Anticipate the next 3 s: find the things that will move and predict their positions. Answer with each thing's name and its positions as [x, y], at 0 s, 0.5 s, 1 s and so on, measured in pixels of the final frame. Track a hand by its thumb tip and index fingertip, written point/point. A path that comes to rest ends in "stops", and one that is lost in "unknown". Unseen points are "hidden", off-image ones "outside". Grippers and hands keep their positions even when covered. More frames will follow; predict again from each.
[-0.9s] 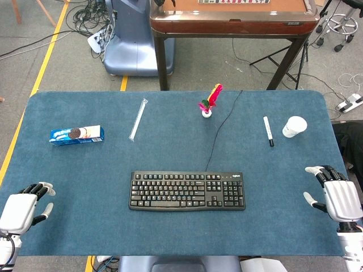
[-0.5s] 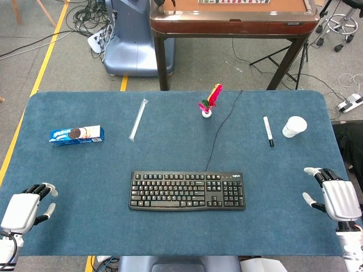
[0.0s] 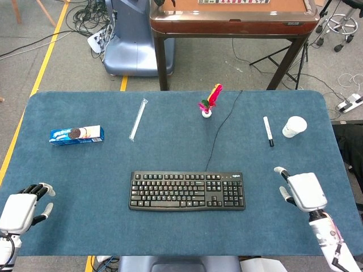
left robot hand: [52, 204]/[54, 195] [46, 203]/[48, 194] [43, 203]/[44, 195] [42, 203]/[43, 195] [41, 203]/[43, 194] [41, 203]/[43, 195] [47, 203]/[49, 193]
right robot hand: [281, 188]/[275, 169] [251, 188]/[243, 173] [244, 191]/[237, 179] [241, 192]/[231, 181] [239, 192]/[229, 182] [242, 190]/[232, 179] [272, 186]/[262, 172]

